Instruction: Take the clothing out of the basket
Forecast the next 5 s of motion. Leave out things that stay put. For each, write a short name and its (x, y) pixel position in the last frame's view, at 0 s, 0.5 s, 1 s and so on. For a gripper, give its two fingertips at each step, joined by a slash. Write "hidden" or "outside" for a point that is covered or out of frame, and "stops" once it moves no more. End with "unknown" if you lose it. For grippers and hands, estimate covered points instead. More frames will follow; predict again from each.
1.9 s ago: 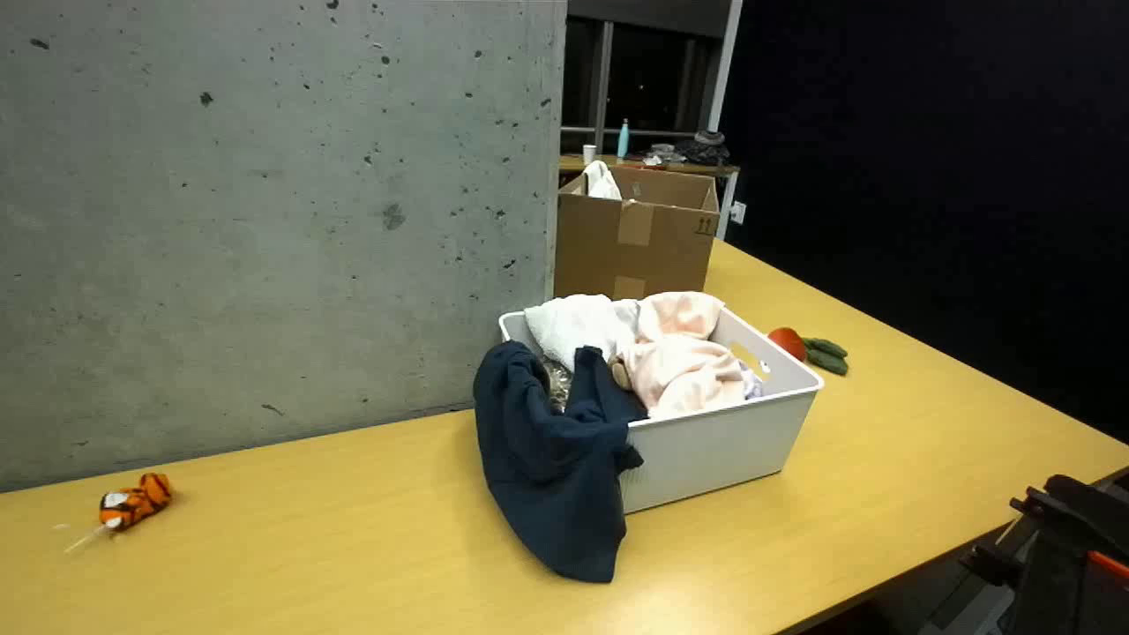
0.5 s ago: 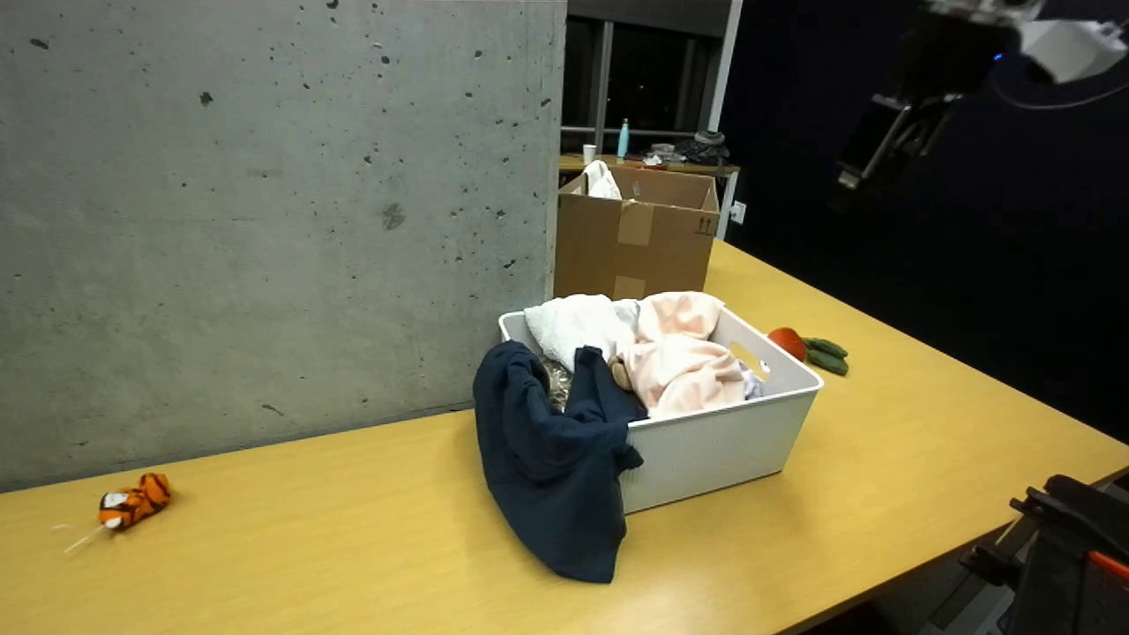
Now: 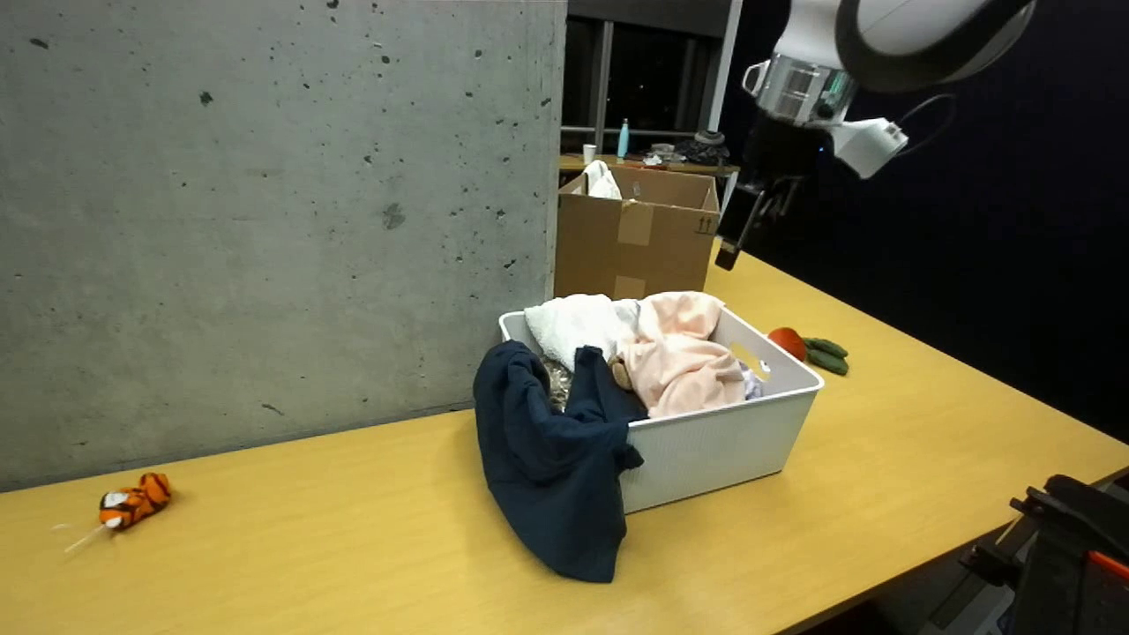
pink towel: (681, 358) (681, 358) (683, 361) (686, 362) (688, 362) (691, 362) (712, 344) (738, 323) (800, 323) (848, 338) (872, 353)
brown plush toy: (635, 374) (635, 374) (635, 376) (637, 374) (640, 368) (643, 363) (676, 325) (715, 280) (796, 276) (836, 300) (853, 320)
white towel: (582, 328) (582, 328) (582, 328) (583, 328) (584, 328) (585, 328) (592, 324) (601, 319) (608, 323) stops
gripper: (752, 244)/(725, 266) (679, 301)/(661, 328) (643, 354)/(633, 386) (648, 374)/(639, 404) (649, 376)/(646, 386) (658, 361)/(657, 363) (686, 268)/(684, 270) (763, 227)/(761, 228) (847, 244)/(844, 245) (888, 271)/(885, 271) (921, 310)/(917, 310)

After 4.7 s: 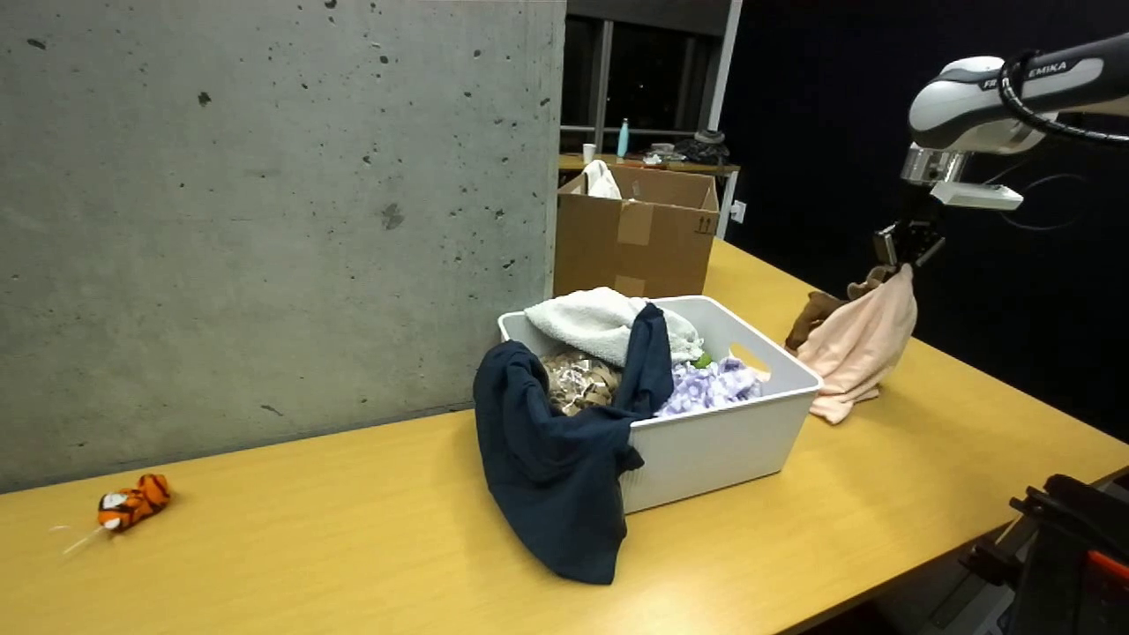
pink towel: (861, 346) (881, 359) (902, 372) (921, 385) stops
brown plush toy: (836, 314) (867, 325) (899, 337) (928, 347) stops
gripper: (896, 286)/(892, 286) (950, 332)/(946, 332) (1011, 335)/(996, 334) (976, 247)/(931, 249) (849, 188)/(802, 192) (715, 193)/(671, 211) (655, 281)/(615, 311) (676, 309)/(644, 338) (672, 331)/(645, 362) (669, 348)/(646, 380) (670, 372)/(655, 395)

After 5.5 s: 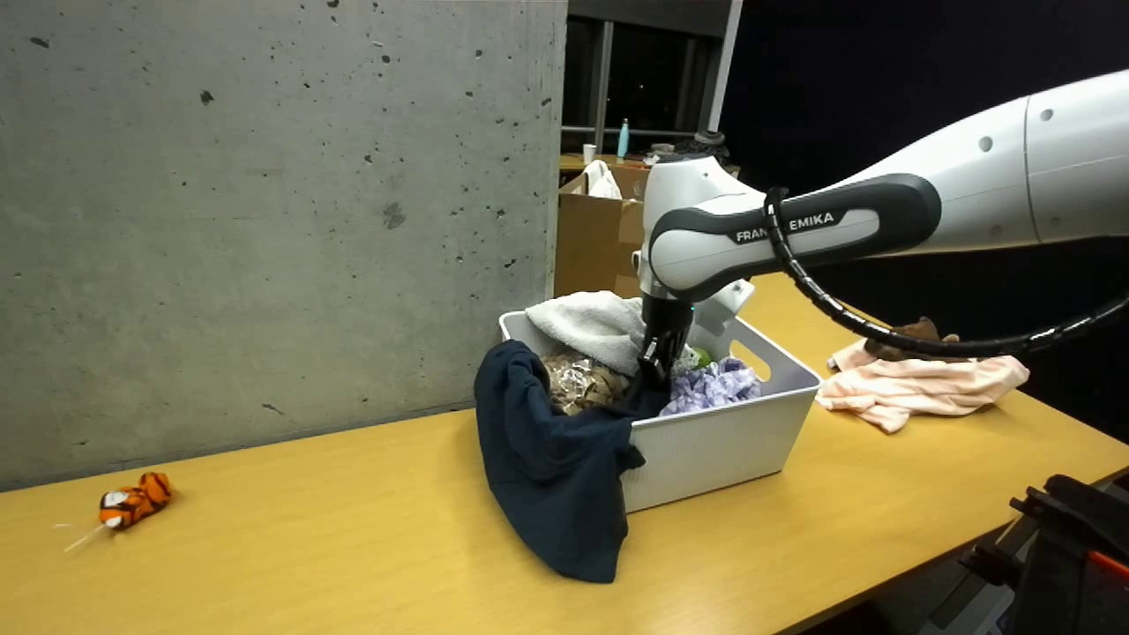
navy blue cloth: (564, 455) (573, 444) (582, 408) (612, 382) (651, 359) (716, 343) (758, 317) (788, 278) (834, 238) (824, 273) (775, 298)
white towel: (609, 333) (610, 312) (630, 260) (680, 249) (742, 255) (795, 272) (826, 248) (859, 189) (894, 153) (819, 204) (727, 254)
purple patterned cloth: (709, 390) (706, 377) (699, 339) (723, 317) (759, 302) (798, 302) (823, 277) (841, 232) (856, 215) (832, 252) (786, 294)
gripper: (663, 384)/(659, 389) (665, 323)/(663, 325) (674, 211)/(671, 212) (715, 148)/(712, 149) (784, 171)/(781, 172) (846, 200)/(843, 200) (862, 184)/(858, 184) (911, 77)/(907, 77) (961, 32)/(957, 32) (856, 96)/(853, 96) (763, 159)/(759, 159)

